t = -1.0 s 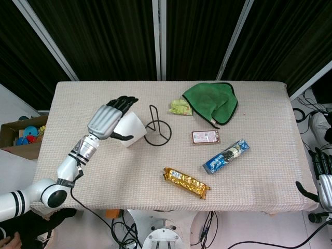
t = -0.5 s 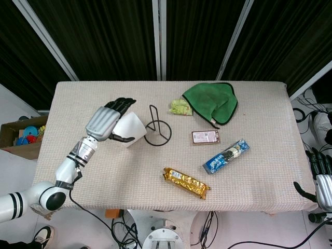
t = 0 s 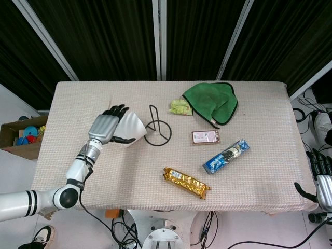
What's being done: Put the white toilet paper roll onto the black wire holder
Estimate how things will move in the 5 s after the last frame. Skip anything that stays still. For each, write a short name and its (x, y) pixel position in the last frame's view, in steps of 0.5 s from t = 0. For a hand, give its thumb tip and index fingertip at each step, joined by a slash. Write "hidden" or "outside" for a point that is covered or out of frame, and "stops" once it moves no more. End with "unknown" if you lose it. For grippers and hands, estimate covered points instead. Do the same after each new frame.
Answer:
white toilet paper roll: (130, 129) (130, 129) (130, 129) (128, 121) (125, 104) (94, 79) (122, 85) (138, 84) (146, 87) (145, 90) (144, 91)
left robot hand: (135, 140)/(129, 108) (142, 135)/(131, 112) (139, 138)/(131, 110) (133, 134)/(126, 104) (128, 119)/(117, 88) (102, 90)/(70, 64) (128, 97)/(100, 73) (145, 96)/(116, 72) (153, 100)/(126, 74) (152, 104)/(125, 77) (151, 105)/(124, 78)
right robot hand: (295, 183)/(307, 152) (297, 184)/(308, 153) (297, 183)/(308, 152) (297, 182)/(309, 151) (297, 182)/(308, 151) (298, 182)/(310, 151) (299, 182)/(311, 151) (302, 182)/(315, 151) stops

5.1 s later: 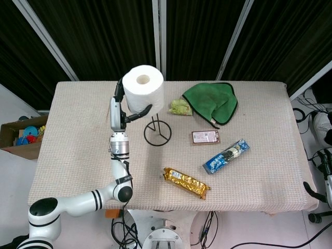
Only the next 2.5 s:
white toilet paper roll: (144, 91) (147, 89) (151, 95) (151, 100) (151, 105) (156, 121)
left robot hand: (151, 105)/(124, 78) (154, 104)/(127, 75) (157, 109)/(131, 80) (157, 114)/(134, 85) (157, 118)/(132, 83) (150, 119)/(125, 80)

